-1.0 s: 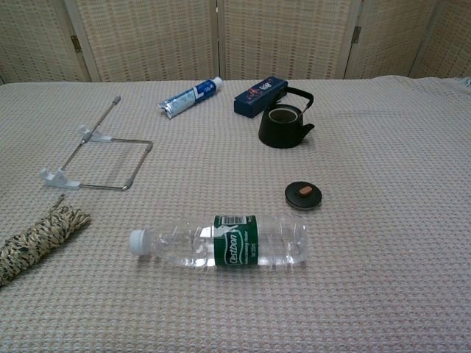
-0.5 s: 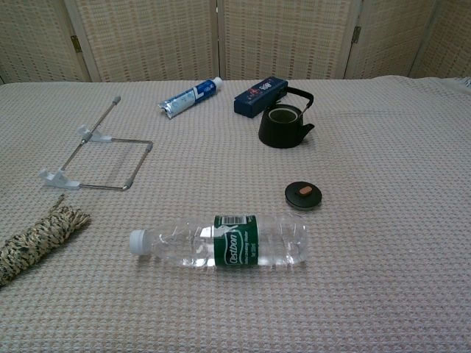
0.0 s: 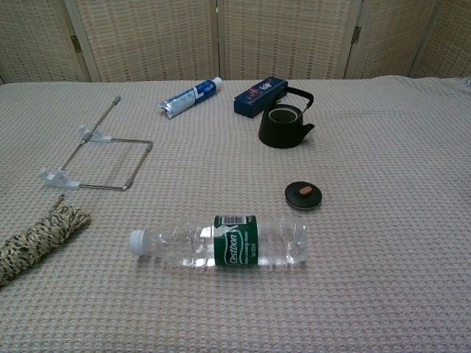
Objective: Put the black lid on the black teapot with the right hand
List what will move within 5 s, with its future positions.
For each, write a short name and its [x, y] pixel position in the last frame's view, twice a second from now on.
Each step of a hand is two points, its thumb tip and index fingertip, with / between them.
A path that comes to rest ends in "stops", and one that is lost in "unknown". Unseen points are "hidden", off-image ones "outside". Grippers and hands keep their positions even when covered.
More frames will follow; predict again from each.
black teapot lid: [303, 195] [303, 195] [303, 195] [303, 195] [304, 195] [305, 195] [306, 169] [301, 113] [288, 102] [283, 106] [283, 110]
right robot hand: outside [400, 179]/[344, 115] [346, 203]/[295, 153] [322, 210]/[280, 173] [318, 212]/[284, 183] [314, 212]/[286, 187] [312, 185]/[288, 162] [306, 127]/[285, 107] [292, 116]/[274, 99] [288, 118]/[270, 102] [289, 124]/[266, 99]

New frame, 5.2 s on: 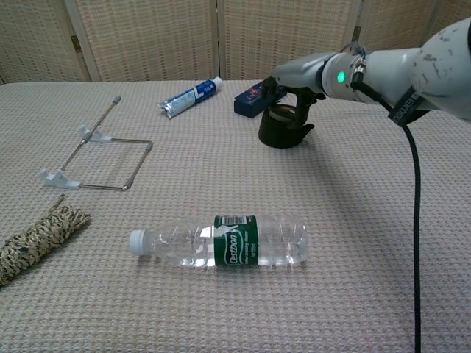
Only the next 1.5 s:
right robot hand: [290, 126]/[263, 96] [296, 137]/[269, 106] [296, 140]/[267, 107] [308, 124]/[277, 90]

